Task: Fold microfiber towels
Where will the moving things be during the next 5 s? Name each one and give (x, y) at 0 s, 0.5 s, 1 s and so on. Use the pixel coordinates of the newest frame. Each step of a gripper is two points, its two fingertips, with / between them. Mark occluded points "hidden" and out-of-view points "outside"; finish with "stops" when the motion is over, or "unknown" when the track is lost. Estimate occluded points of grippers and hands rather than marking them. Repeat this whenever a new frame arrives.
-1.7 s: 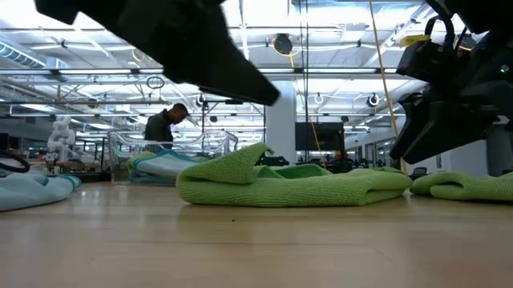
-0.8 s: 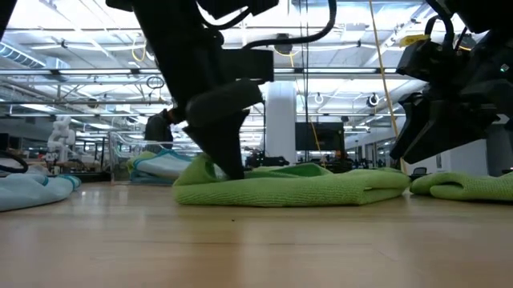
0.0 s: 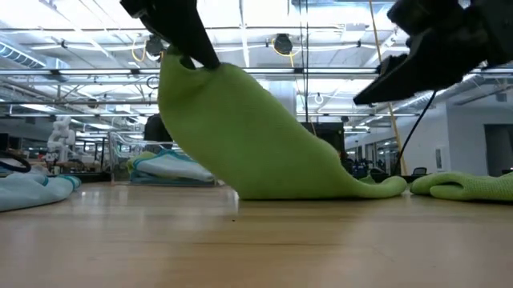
green microfiber towel: (256, 146) (258, 144) (254, 142) (237, 144) (201, 128) (194, 125) (194, 126) (195, 126) (230, 132) (263, 137) (286, 143)
robot's left gripper: (218, 67)/(218, 67) (223, 58)/(223, 58) (220, 52)/(220, 52) (191, 61)/(191, 61) (141, 30)/(140, 30) (141, 27)/(141, 27) (141, 26)/(140, 25) (142, 26)/(141, 26) (163, 43)/(163, 43) (174, 108)/(174, 108) (235, 74)/(233, 66)
robot's right gripper: (366, 97)/(356, 102) (332, 57)/(321, 70) (309, 111)/(294, 116) (305, 120)/(305, 120) (297, 142)/(296, 143) (264, 155)/(265, 162) (243, 160)/(242, 172) (271, 155)/(270, 156) (327, 33)/(327, 34) (351, 17)/(351, 17) (353, 13)/(353, 14)

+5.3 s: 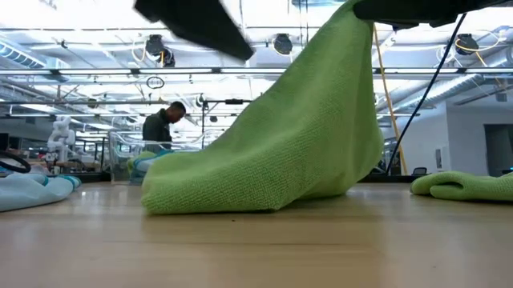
green microfiber towel: (290, 144) (289, 144) (293, 144) (273, 159) (269, 162) (269, 164) (273, 164) (289, 156) (292, 150) (293, 145) (290, 142)
robot's left gripper: (250, 59)/(253, 55) (312, 42)/(326, 31) (287, 69)/(288, 69) (279, 78)/(279, 79) (279, 81)/(279, 82) (276, 85)/(277, 85) (275, 88)/(276, 89) (274, 111)/(275, 112) (305, 66)/(315, 62) (311, 69)/(313, 69) (300, 59)/(301, 59)
robot's right gripper: (353, 12)/(352, 12) (352, 8)/(352, 8) (383, 24)/(377, 27) (387, 32)/(368, 42) (351, 95)/(336, 108) (329, 125)/(315, 136) (318, 124)/(317, 124) (329, 68)/(329, 68) (330, 41)/(330, 41) (330, 37)/(330, 37) (340, 38)/(337, 35)

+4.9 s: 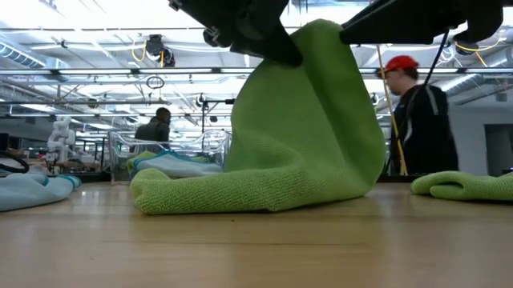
robot's left gripper: (300, 59)/(301, 59) (300, 59)/(300, 59) (302, 59)/(302, 59) (309, 67)/(310, 67) (314, 73)/(315, 73) (314, 74)/(314, 74) (312, 72)/(312, 73) (311, 67)/(311, 67) (304, 76)/(304, 76) stops
robot's right gripper: (340, 38)/(337, 35) (328, 36)/(328, 46) (314, 51)/(313, 60) (326, 33)/(326, 33) (332, 23)/(331, 24) (328, 12)/(326, 19) (323, 35)/(321, 49) (334, 39)/(321, 57) (332, 48)/(331, 50) (346, 62)/(332, 80) (340, 50)/(329, 66)

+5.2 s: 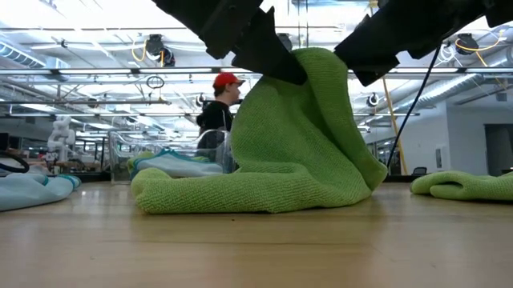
green microfiber towel: (285, 149) (280, 154) (276, 160) (274, 163) (273, 164) (272, 165) (271, 167) (279, 156) (288, 144) (278, 136) (284, 113)
robot's left gripper: (304, 79)/(304, 79) (303, 81)/(303, 81) (302, 86)/(302, 86) (299, 92)/(300, 93) (298, 95)/(298, 95) (297, 98)/(297, 98) (291, 108)/(292, 108) (296, 109)/(301, 103) (253, 135)/(253, 131) (219, 145)/(214, 142) (243, 71)/(222, 31)
robot's right gripper: (335, 56)/(330, 63) (351, 61)/(346, 67) (342, 54)/(329, 74) (322, 73)/(313, 90) (312, 81)/(308, 94) (310, 84)/(308, 88) (316, 92)/(316, 92) (339, 48)/(339, 48) (359, 33)/(359, 33) (370, 22)/(370, 22) (383, 3)/(383, 3)

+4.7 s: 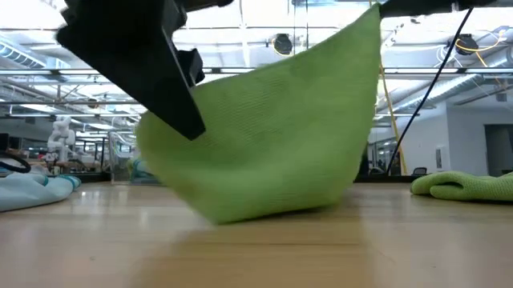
green microfiber towel: (270, 134) (293, 100) (379, 139) (397, 146) (396, 146) (393, 144) (318, 132) (286, 138) (296, 166) (300, 187) (301, 186)
robot's left gripper: (209, 144)/(198, 136) (259, 23)/outside (239, 122)/(244, 112) (284, 160)/(286, 165) (299, 184)/(300, 199) (300, 190)/(300, 191) (223, 25)/(223, 25) (184, 27)/(183, 26) (161, 129)/(92, 104) (172, 117)/(101, 94) (148, 115)/(26, 73)
robot's right gripper: (376, 13)/(376, 13) (384, 4)/(384, 4) outside outside outside outside (366, 4)/(366, 4) (378, 8)/(378, 9) (422, 55)/(422, 55) stops

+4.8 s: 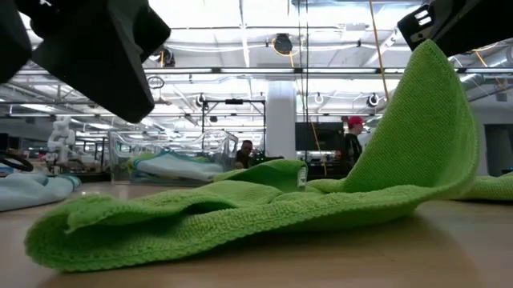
green microfiber towel: (301, 186) (301, 186) (301, 186) (303, 186) (307, 184) (293, 171) (272, 159) (262, 182) (267, 189) stops
robot's left gripper: (143, 115)/(13, 72) (153, 90)/(51, 46) (179, 139)/(129, 156) (146, 177)/(98, 214) (150, 190)/(99, 252) (121, 152)/(119, 154) (114, 97)/(111, 97) (37, 130)/outside (68, 37)/outside (107, 193)/outside (84, 219)/outside
robot's right gripper: (423, 58)/(423, 59) (423, 58)/(422, 59) (423, 58)/(422, 58) (423, 58)/(422, 58) (423, 57)/(422, 57) (422, 58)/(421, 58) (405, 59)/(405, 60) stops

